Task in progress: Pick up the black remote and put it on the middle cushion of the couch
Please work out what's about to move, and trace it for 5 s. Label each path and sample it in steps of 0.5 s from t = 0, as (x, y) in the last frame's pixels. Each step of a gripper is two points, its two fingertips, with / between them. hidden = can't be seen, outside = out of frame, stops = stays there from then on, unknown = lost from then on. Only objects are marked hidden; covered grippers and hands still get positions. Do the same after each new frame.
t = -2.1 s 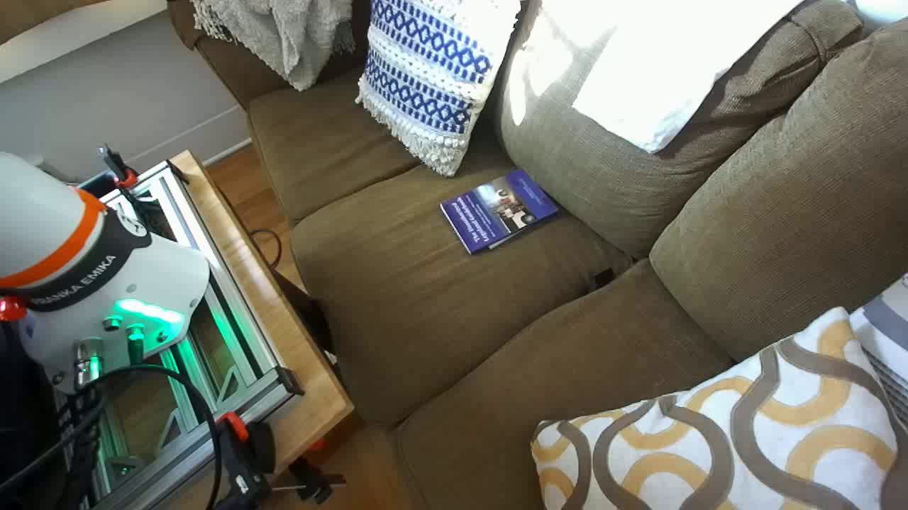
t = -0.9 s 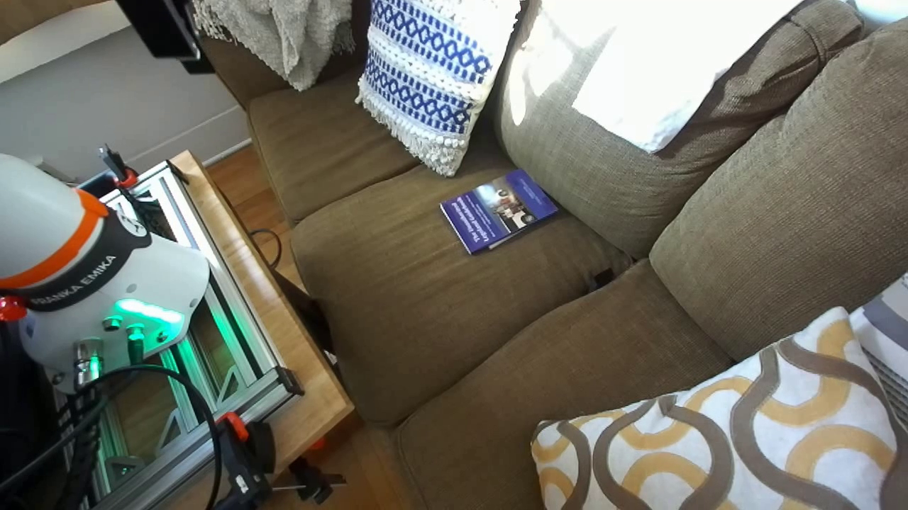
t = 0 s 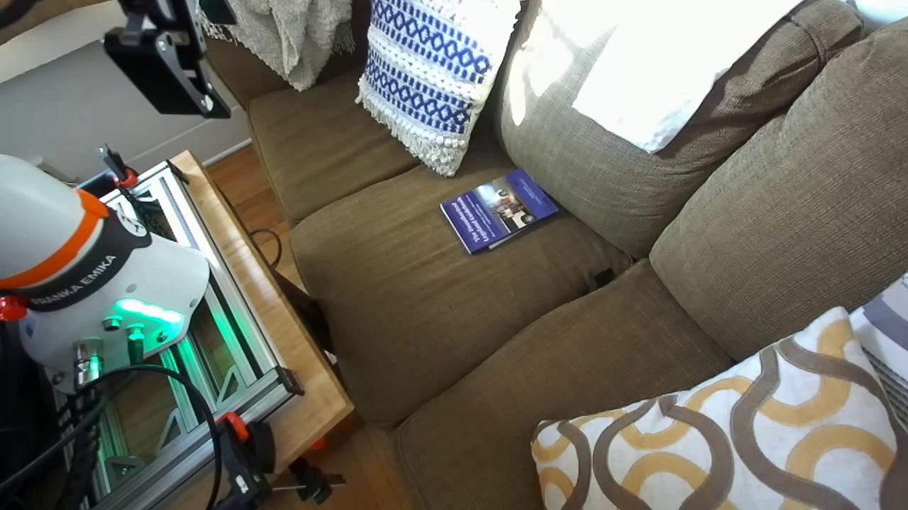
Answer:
gripper: (219, 114)/(224, 28) (217, 120)/(227, 34) (232, 222)/(278, 131) (261, 243)/(310, 153) (261, 242)/(310, 152) (342, 174)/(374, 108) (483, 171)/(499, 122) (536, 214)/(539, 172) (541, 211)/(544, 170) (572, 240)/(567, 199) (609, 253)/(593, 213)

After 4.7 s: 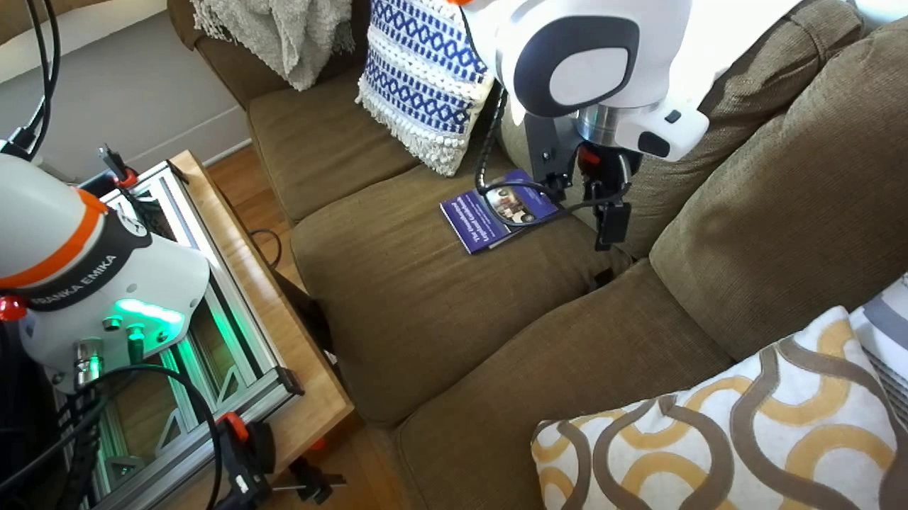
gripper: (602, 248)/(589, 208) (609, 260)/(593, 220) (611, 255)/(595, 215) (619, 265)/(597, 230) (606, 286)/(582, 253) (611, 297)/(585, 266) (618, 289)/(590, 259) (617, 288)/(588, 258) (612, 281)/(584, 252) (605, 289)/(579, 260) (613, 296)/(586, 267)

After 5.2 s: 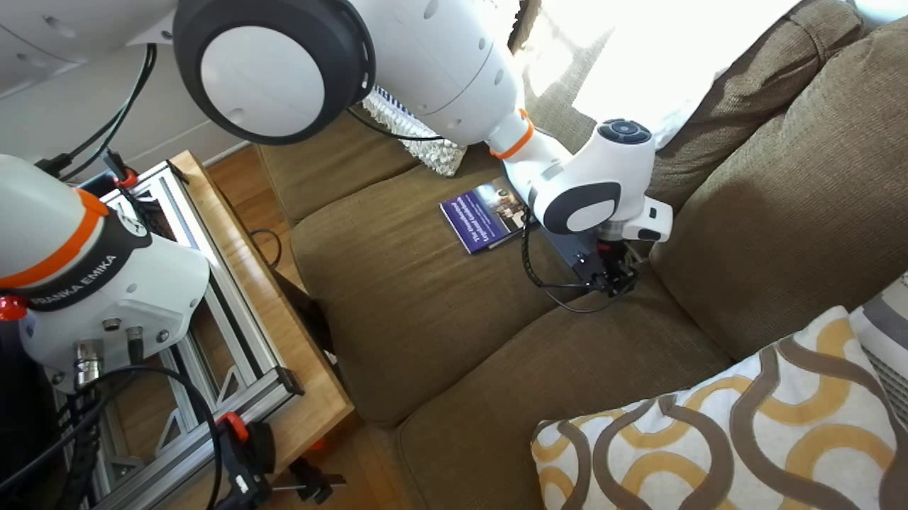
gripper: (614, 295)/(592, 270) (607, 281)/(600, 274) (607, 286)/(593, 272) (600, 286)/(593, 279) (600, 285)/(594, 279) (601, 284)/(595, 279) (601, 283)/(595, 278) (599, 280)/(594, 274) (598, 278)/(592, 272) (598, 270)/(592, 264) (602, 258)/(596, 252)

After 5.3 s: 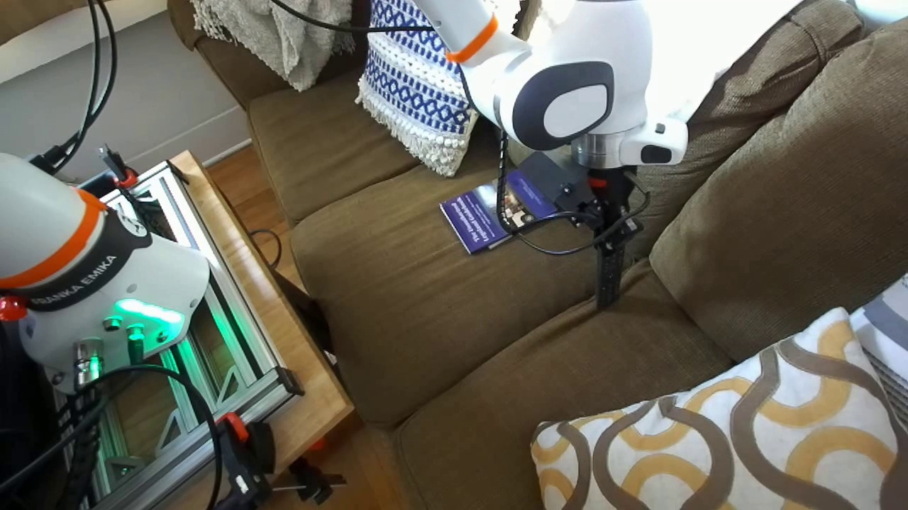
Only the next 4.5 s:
black remote: (609, 273) (578, 269) (547, 265) (514, 262) (497, 260) (501, 258) (513, 262) (521, 265) stops
gripper: (608, 254)/(601, 248) (618, 278)/(611, 270) (572, 248)/(567, 240) (527, 246)/(524, 238) (508, 246)/(507, 238) (517, 245)/(517, 238) (523, 246)/(522, 225) (548, 249)/(544, 218) (592, 244)/(577, 210) (577, 239)/(556, 200)

